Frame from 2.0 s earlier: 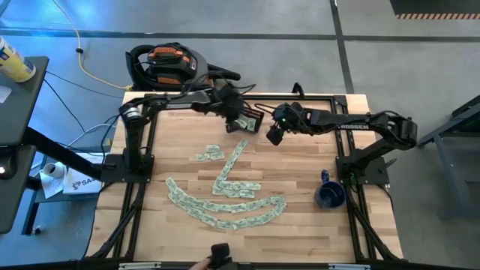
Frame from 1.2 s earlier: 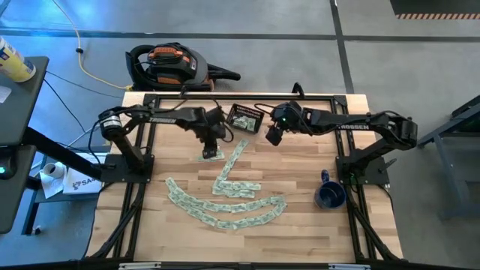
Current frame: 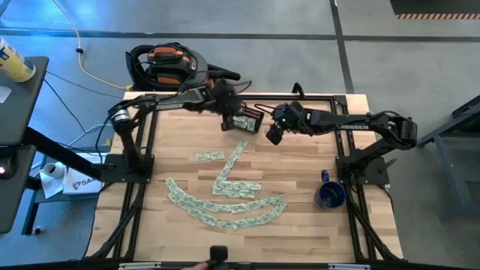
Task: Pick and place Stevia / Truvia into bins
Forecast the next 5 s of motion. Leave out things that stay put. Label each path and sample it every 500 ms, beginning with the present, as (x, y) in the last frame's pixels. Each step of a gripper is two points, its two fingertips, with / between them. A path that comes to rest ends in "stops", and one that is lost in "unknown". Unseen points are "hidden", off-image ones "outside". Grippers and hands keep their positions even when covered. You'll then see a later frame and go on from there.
green sweetener packet: (203, 157) (203, 157) hidden hidden hidden hidden hidden (240, 119) (240, 119) (240, 119) hidden
green sweetener packet: (217, 156) (217, 156) (218, 156) (219, 157) (221, 157) (221, 157) (221, 157) (221, 157) hidden (240, 120) (242, 122)
robot's left gripper: (238, 112)/(238, 112) (224, 116)/(226, 128) (203, 152)/(203, 161) (208, 151)/(208, 153) (231, 105)/(231, 105) (236, 103)/(237, 112) (219, 140)/(218, 149) (221, 149)/(221, 158) (224, 137)/(225, 137) (241, 114)/(241, 117) (242, 101)/(243, 111)
robot's right gripper: (270, 125)/(277, 117) (270, 128)/(278, 120) (269, 127)/(276, 118) (269, 127)/(276, 119) (272, 120)/(281, 113) (279, 118)/(289, 112) (274, 121)/(283, 113) (273, 124)/(281, 117) (273, 123)/(282, 115) stops

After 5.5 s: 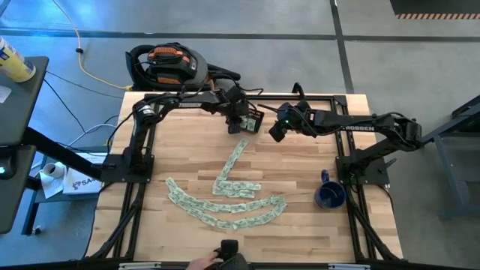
green sweetener packet: (242, 145) (242, 145) (242, 145) hidden hidden hidden hidden hidden (241, 121) hidden hidden
robot's left gripper: (242, 115)/(242, 121) (246, 102)/(248, 107) (233, 127)/(235, 131) (240, 139)/(244, 143) (242, 143)/(245, 147) (244, 145)/(244, 145) (252, 125)/(252, 125) (239, 111)/(240, 112) (238, 111)/(239, 112) (239, 128)/(241, 132) (243, 150)/(244, 155)
robot's right gripper: (276, 121)/(284, 114) (275, 122)/(284, 114) (261, 140)/(266, 131) (268, 130)/(276, 124) (269, 134)/(278, 129) (271, 135)/(280, 130) (272, 132)/(281, 126) (270, 130)/(280, 125) stops

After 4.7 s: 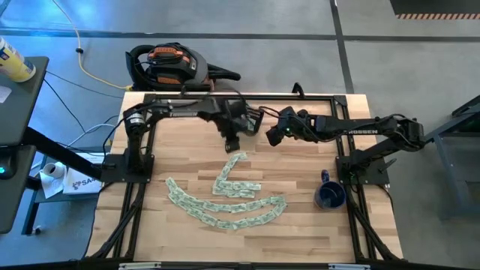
green sweetener packet: (239, 157) hidden hidden hidden (246, 119) (245, 118) (243, 117) (241, 116) (241, 116) hidden hidden
green sweetener packet: (229, 163) (229, 163) (229, 163) (229, 163) (229, 163) (229, 163) (229, 163) (229, 163) hidden hidden (246, 129)
robot's left gripper: (237, 141)/(238, 146) (243, 151)/(244, 156) (242, 154)/(242, 159) (247, 150)/(247, 151) (251, 112)/(251, 112) (255, 120)/(258, 122) (233, 137)/(236, 141) (227, 152)/(233, 159) (226, 159)/(232, 165) (230, 153)/(230, 153) (246, 116)/(246, 116)
robot's right gripper: (272, 127)/(281, 121) (271, 130)/(280, 123) (271, 130)/(280, 124) (271, 124)/(281, 119) (299, 97)/(311, 95) (298, 100)/(310, 98) (295, 106)/(306, 102) (294, 108)/(306, 105) (291, 113)/(302, 110) (291, 114)/(302, 110) (294, 111)/(305, 107)

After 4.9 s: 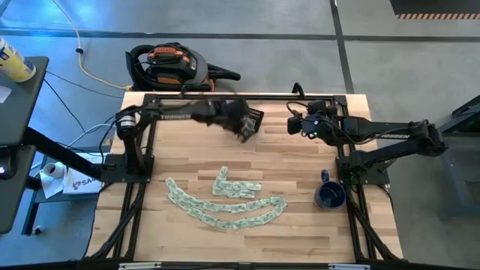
green sweetener packet: (246, 129) hidden hidden (241, 116) (241, 116) (241, 116) (241, 116) (241, 116) (241, 116) (241, 116) hidden
green sweetener packet: (223, 173) (223, 173) (223, 173) (223, 173) (223, 173) hidden hidden hidden hidden (240, 117) hidden
robot's left gripper: (242, 124)/(243, 124) (250, 119)/(252, 121) (242, 125)/(244, 127) (220, 142)/(222, 144) (217, 161)/(220, 163) (219, 164)/(225, 168) (220, 165)/(222, 166) (225, 140)/(225, 140) (238, 103)/(239, 104) (238, 109)/(239, 111) (230, 142)/(230, 144)
robot's right gripper: (294, 111)/(305, 108) (296, 110)/(307, 107) (296, 110)/(308, 106) (283, 120)/(294, 115) (276, 123)/(286, 119) (275, 127)/(285, 123) (276, 128)/(286, 124) (278, 122)/(289, 119) (287, 113)/(298, 109) (289, 113)/(300, 110) (285, 122)/(295, 116)

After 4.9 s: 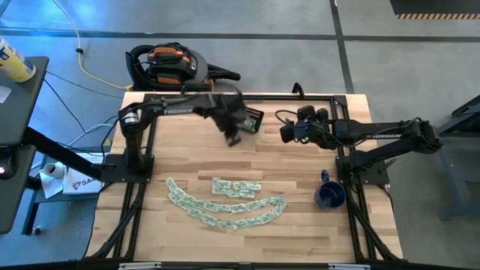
green sweetener packet: (216, 184) (216, 184) (216, 182) (218, 172) (221, 159) (221, 159) (221, 159) (222, 155) (224, 149) (226, 143) (239, 115)
green sweetener packet: (226, 185) (226, 185) (226, 182) (228, 170) (230, 156) stops
green sweetener packet: (220, 191) (220, 191) (222, 187) (224, 178) (225, 168) stops
robot's left gripper: (234, 134)/(235, 136) (218, 172)/(218, 174) (216, 179)/(215, 181) (213, 148)/(214, 150) (218, 145)/(219, 147) (215, 150)/(217, 152) (217, 148)/(221, 157) (222, 150)/(219, 157) (220, 152)/(219, 154) (228, 134)/(228, 134) (244, 109)/(244, 109)
robot's right gripper: (286, 120)/(297, 115) (277, 137)/(285, 130) (270, 150)/(279, 144) (272, 147)/(281, 141) (276, 143)/(285, 137) (279, 129)/(289, 125) (280, 126)/(290, 120) (280, 126)/(290, 121) (281, 126)/(291, 120) (285, 119)/(296, 114) (294, 115)/(305, 110)

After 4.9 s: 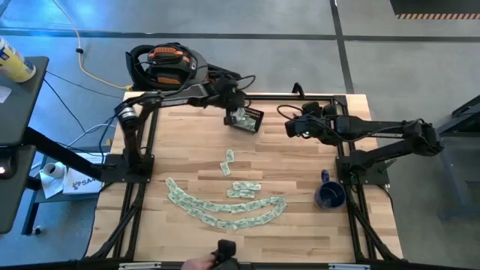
green sweetener packet: (230, 156) (230, 156) (230, 156) (230, 156) (230, 156) hidden hidden (230, 156) (230, 156) hidden (245, 115)
robot's left gripper: (242, 106)/(242, 106) (237, 116)/(237, 116) (236, 112)/(238, 117) (233, 135)/(233, 141) (228, 145)/(232, 150) (221, 150)/(226, 156) (224, 156)/(232, 161) (226, 151)/(235, 153) (226, 156)/(233, 157) (239, 133)/(239, 133) (251, 109)/(251, 109)
robot's right gripper: (294, 114)/(305, 110) (295, 116)/(306, 112) (296, 116)/(308, 112) (297, 117)/(308, 112) (296, 118)/(307, 114) (296, 119)/(307, 114) (299, 122)/(310, 118) (295, 118)/(304, 110) (294, 115)/(303, 107) (301, 105)/(311, 98) (310, 102)/(321, 96)

